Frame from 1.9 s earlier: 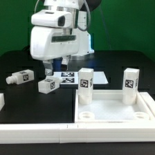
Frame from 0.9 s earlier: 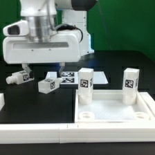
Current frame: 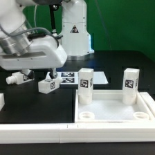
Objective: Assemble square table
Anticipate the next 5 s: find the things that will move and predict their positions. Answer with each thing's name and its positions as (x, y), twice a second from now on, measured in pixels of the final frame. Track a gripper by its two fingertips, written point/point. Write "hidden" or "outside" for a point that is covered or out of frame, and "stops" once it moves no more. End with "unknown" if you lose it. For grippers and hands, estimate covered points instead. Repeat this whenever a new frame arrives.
white table leg: (50, 85) (50, 85) (50, 85) (50, 84) (50, 79) (46, 78) (49, 76) (69, 74) (109, 72) (135, 80) (143, 88)
gripper: (34, 78)/(52, 77) (41, 78)/(57, 80) (41, 82)/(57, 84) (42, 84)/(56, 87) (45, 80)/(52, 81) (41, 77)/(50, 76) (46, 74)/(57, 72) (56, 72)/(68, 71) (120, 65)/(136, 64) (125, 70)/(140, 69) (133, 81)/(148, 80)

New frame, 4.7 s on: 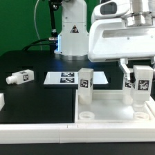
white table leg: (142, 86) (144, 90) (146, 93) (147, 95) (145, 96) (144, 98) (145, 99) stops
gripper: (133, 80)/(148, 79) (133, 84)/(148, 83) (139, 87)/(153, 86) (140, 88)/(154, 88) (137, 90)/(151, 89) (138, 93)/(152, 92) (135, 93)/outside (129, 89)/outside (130, 91)/outside (138, 90)/(153, 91) (138, 90)/(149, 93)

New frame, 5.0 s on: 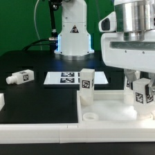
white table leg: (144, 99) (145, 100) (146, 100) (146, 100) stops
gripper: (138, 90)/(149, 93) (142, 90)/(147, 94) (139, 90)/(152, 94) (129, 91)/outside (135, 90)/outside (140, 90)/(154, 91) (147, 89)/(153, 92) (140, 88)/outside (134, 90)/outside (141, 90)/outside (143, 89)/(154, 92)

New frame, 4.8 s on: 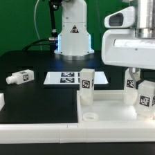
gripper: (142, 89)/outside (147, 89)/(154, 93) (140, 89)/outside (134, 90)/outside (142, 91)/outside (142, 90)/outside (147, 90)/(153, 94) (135, 90)/outside (131, 91)/outside (138, 91)/outside (141, 91)/(154, 94)

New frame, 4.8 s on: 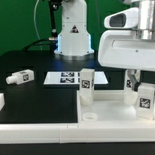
gripper: (140, 91)/outside (148, 90)/outside (147, 90)/outside (138, 89)/outside (132, 91)/outside (141, 91)/outside (143, 90)/(152, 94) (145, 90)/(149, 94) (149, 90)/(147, 94) (140, 88)/outside (133, 90)/outside

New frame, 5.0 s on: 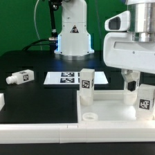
gripper: (133, 90)/outside (142, 91)/(153, 95) (148, 90)/(150, 95) (149, 91)/(148, 94) (145, 70)/(146, 75) (143, 67)/(144, 71) (125, 64)/(130, 67) (101, 51)/(112, 50) (65, 46)/(85, 43) (53, 50)/(73, 48) (31, 60)/(45, 63)

